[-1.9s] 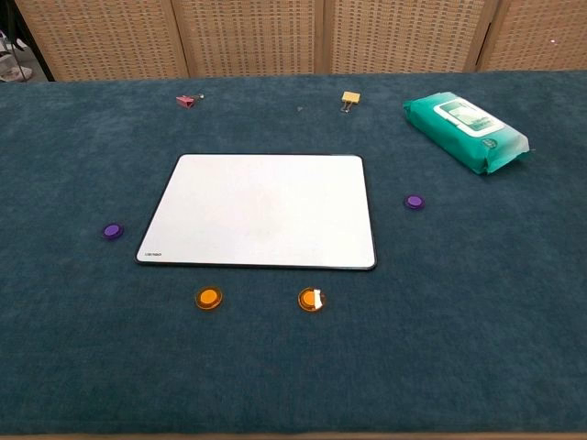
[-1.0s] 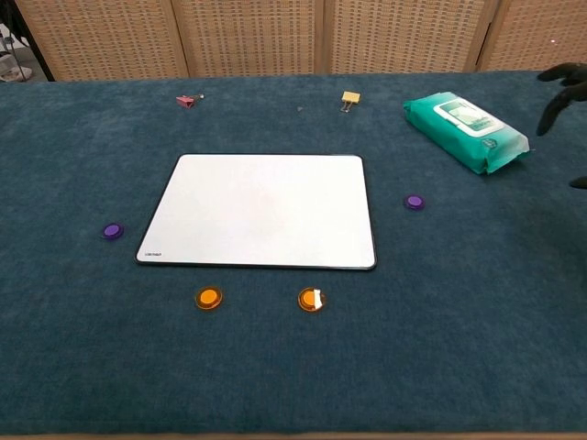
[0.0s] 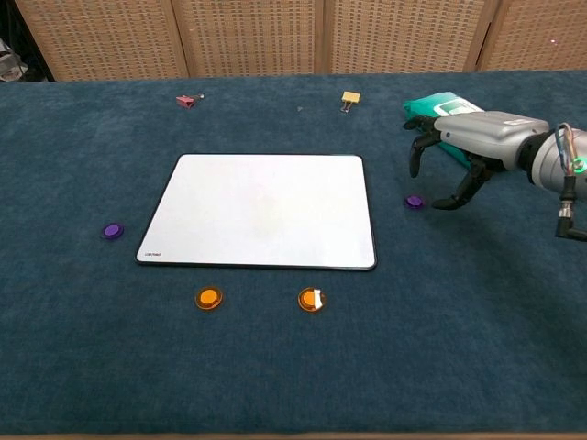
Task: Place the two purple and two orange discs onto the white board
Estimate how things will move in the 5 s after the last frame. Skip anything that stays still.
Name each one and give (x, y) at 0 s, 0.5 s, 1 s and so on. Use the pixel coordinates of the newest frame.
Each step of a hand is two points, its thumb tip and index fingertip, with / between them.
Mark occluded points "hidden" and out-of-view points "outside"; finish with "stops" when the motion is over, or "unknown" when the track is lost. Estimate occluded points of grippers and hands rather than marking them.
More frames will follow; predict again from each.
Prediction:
purple disc: (415, 202) (415, 202) (415, 202) (415, 202) (409, 194) (366, 169) (344, 185) (332, 193) (326, 196) stops
right robot hand: (434, 205)/(414, 175) (433, 210)/(415, 184) (427, 214)/(412, 192) (422, 211)/(411, 193) (415, 203)/(404, 186) (372, 177)/(361, 160) (350, 193)/(339, 177) (338, 200)/(327, 185) (337, 190)/(317, 170) (452, 171)/(414, 114) (583, 161)/(539, 70)

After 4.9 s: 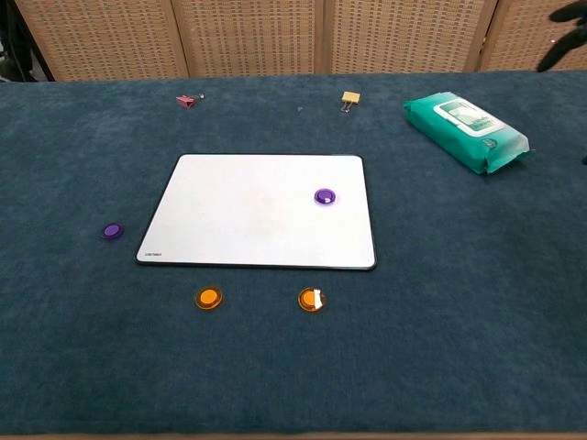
purple disc: (112, 231) (112, 231) (112, 231) (113, 231) (112, 230) (110, 227) (162, 189) (212, 162) (248, 180) (265, 191) (268, 193)
left robot hand: outside (31, 229)/(64, 176) (75, 235)/(101, 195) (110, 241)/(129, 212) (113, 242)/(127, 219) (114, 239)/(124, 223) (166, 201)/(176, 185) (216, 174)/(226, 159) (252, 192)/(260, 177) (269, 202)/(277, 188) (270, 194)/(284, 165)

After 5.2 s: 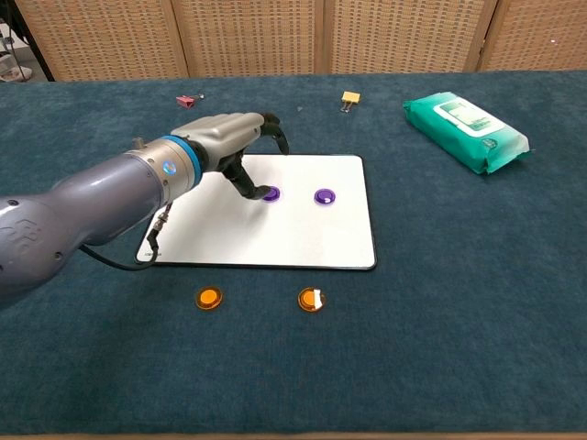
orange disc: (312, 299) (312, 299) (312, 299) (312, 299) (312, 299) (312, 299) (312, 299) (313, 300) (316, 298) (320, 266) (321, 235)
left robot hand: (270, 190)/(286, 153) (177, 137)/(198, 41) outside outside outside outside outside outside outside outside outside
right robot hand: outside outside outside (449, 311)/(380, 245) (352, 321)/(299, 268) (335, 320)/(290, 274) (333, 320)/(300, 281) (324, 314)/(300, 287) (326, 312)/(306, 288) (329, 279)/(311, 256) (326, 248)/(313, 226)

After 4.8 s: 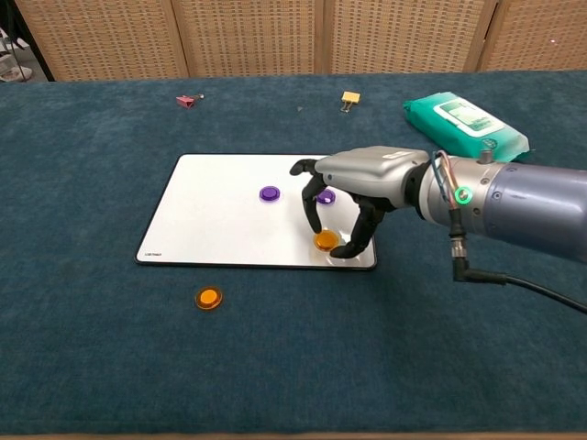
orange disc: (327, 240) (312, 227) (313, 228) (310, 233) stops
left robot hand: outside outside outside outside outside outside (51, 231)/(117, 117) (145, 301)/(215, 220) (183, 320)/(233, 269) (198, 316)/(235, 283) (204, 312)/(234, 288)
right robot hand: (332, 253)/(318, 231) (316, 240)/(305, 219) (317, 240)/(307, 221) (314, 241)/(299, 219) (315, 221)/(293, 193) (471, 190)/(441, 120) outside outside outside outside outside

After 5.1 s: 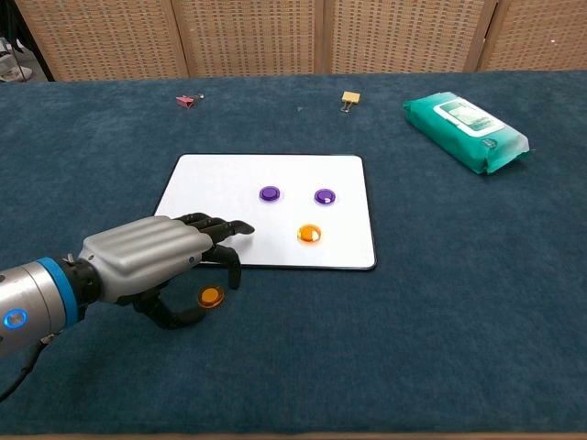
orange disc: (211, 296) (210, 296) (208, 299) (212, 288) (221, 244) (240, 223) (255, 223) stops
left robot hand: (204, 313)/(234, 288) (193, 310)/(223, 286) (195, 308)/(221, 291) (199, 297)/(224, 280) (211, 254)/(232, 236) (232, 233)/(249, 216) (246, 231)/(263, 215) (247, 233)/(263, 217) (246, 232)/(268, 204) (190, 186)/(215, 103) (20, 140)/(29, 0)

